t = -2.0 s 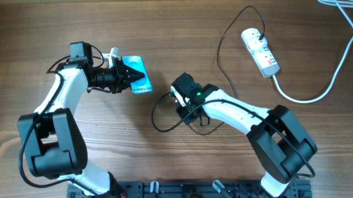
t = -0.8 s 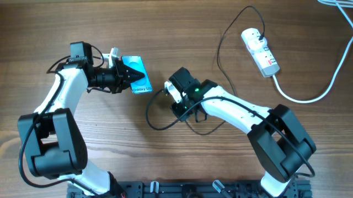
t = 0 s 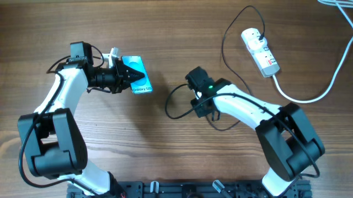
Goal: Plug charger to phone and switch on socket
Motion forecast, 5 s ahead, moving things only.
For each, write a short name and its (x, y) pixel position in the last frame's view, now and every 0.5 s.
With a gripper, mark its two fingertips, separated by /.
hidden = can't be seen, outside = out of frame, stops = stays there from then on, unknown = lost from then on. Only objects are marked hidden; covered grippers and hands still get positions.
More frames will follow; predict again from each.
blue Galaxy S25 phone: (137, 75) (137, 75) (137, 75) (137, 75) (137, 74) (137, 71) (138, 66) (138, 61) stops
robot's left gripper: (143, 76)/(144, 76) (143, 76)/(144, 76) (143, 77)/(144, 76) (143, 77)/(144, 76) (143, 77)/(144, 76) (144, 72)/(144, 71) (146, 62)/(146, 62) stops
robot's right gripper: (201, 108)/(207, 105) (196, 103)/(206, 98) (201, 103)/(202, 102) (197, 102)/(200, 101) (199, 102)/(199, 102) (198, 104)/(198, 104) (173, 108)/(173, 108) (203, 103)/(203, 103) (216, 109)/(218, 108) stops

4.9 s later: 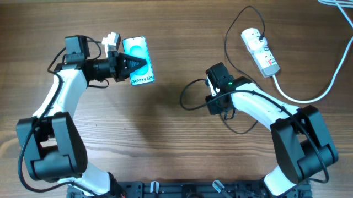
black charger cable: (237, 69) (236, 70) (224, 74) (214, 73) (208, 70) (204, 68) (204, 68) (205, 68) (217, 73) (239, 70) (241, 71)
robot's right gripper: (214, 107)/(218, 106) (215, 107)/(215, 107) (187, 109)/(187, 109) (167, 102)/(167, 102) (151, 100)/(151, 100) (148, 94)/(148, 94) (147, 95)/(147, 95) (146, 92)/(146, 92) (180, 103)/(180, 103) (229, 102)/(230, 102) (228, 106)/(231, 106)

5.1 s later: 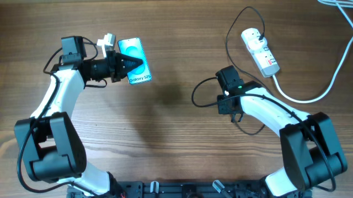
blue Galaxy S25 phone: (135, 61) (135, 61) (135, 61) (135, 61) (133, 55) (130, 49) (141, 54) (147, 55) stops
black charger cable: (241, 71) (241, 71) (241, 71) (240, 71) (225, 71) (212, 70) (209, 67) stops
robot's left gripper: (142, 62)/(142, 62) (142, 62)/(142, 62) (142, 62)/(142, 62) (142, 63)/(142, 62) (142, 59)/(142, 59) (135, 50)/(135, 50) (152, 57)/(152, 57) stops
robot's right gripper: (226, 107)/(232, 106) (225, 111)/(231, 110) (226, 109)/(230, 108) (227, 109)/(227, 109) (187, 104)/(187, 104) (167, 108)/(167, 108) (160, 99)/(160, 99) (160, 98)/(160, 98) (160, 98)/(160, 98) (160, 96)/(160, 96) (159, 95)/(159, 95)

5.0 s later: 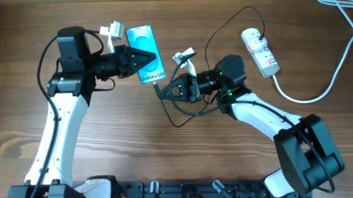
blue Galaxy S25 phone: (146, 54) (144, 54) (142, 54) (141, 53) (139, 53) (137, 51) (136, 51) (136, 56) (135, 67) stops
black charger cable: (209, 67) (209, 66) (209, 65) (208, 65) (208, 64) (208, 64) (206, 66) (213, 67) (234, 68) stops
robot's left gripper: (154, 57)/(154, 56) (153, 58)/(154, 58) (152, 58)/(152, 58) (150, 56)/(150, 55) (148, 54)/(148, 54) (146, 54)/(147, 53) (145, 54)/(145, 54) (145, 55)/(145, 55) (141, 68)/(141, 68) stops
robot's right gripper: (159, 95)/(159, 95) (159, 95)/(159, 95) (158, 94)/(158, 94) (157, 91)/(157, 90) (156, 88)/(156, 88) (156, 86)/(156, 86) (147, 89)/(147, 89) (156, 86)/(156, 86) (205, 101)/(206, 101) (221, 106)/(227, 106) (215, 99)/(221, 97)

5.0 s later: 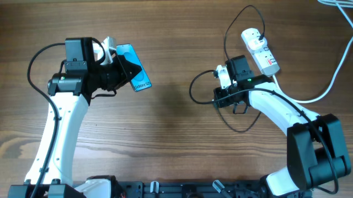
blue Galaxy S25 phone: (133, 68) (133, 68) (133, 68) (133, 68) (133, 68) (137, 63) (138, 61) (138, 59) (140, 50) (148, 48) (153, 47)
black charger cable: (236, 69) (237, 69) (238, 68) (239, 68) (239, 68) (242, 69) (244, 71) (236, 71) (217, 68) (213, 66) (212, 66)
robot's left gripper: (139, 69)/(140, 69) (139, 69)/(140, 69) (139, 69)/(140, 69) (139, 69)/(140, 69) (139, 69)/(140, 68) (145, 63)/(145, 62) (145, 63)/(146, 62) (147, 58)/(148, 58) (148, 50)/(148, 50) (153, 49)/(153, 49) (162, 50)/(162, 50)
robot's right gripper: (215, 99)/(221, 97) (213, 109)/(219, 107) (215, 109)/(218, 108) (212, 109)/(216, 106) (212, 104)/(213, 104) (223, 106)/(223, 106) (228, 113)/(230, 112) (204, 112)/(204, 112) (174, 94)/(174, 94) (167, 94)/(167, 93) (164, 91)/(164, 91)

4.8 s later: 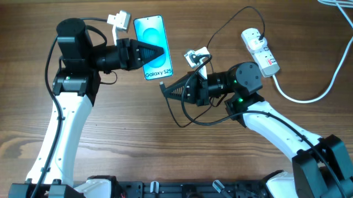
robot's right gripper: (165, 93)/(165, 93) (164, 89)/(164, 89) (164, 88)/(164, 88) (164, 88)/(164, 88) (163, 88)/(163, 88) (162, 88)/(162, 88) (163, 87)/(163, 87) (162, 85)/(162, 85) (161, 82)/(161, 82) (165, 86)/(163, 78) (165, 89)/(164, 85)

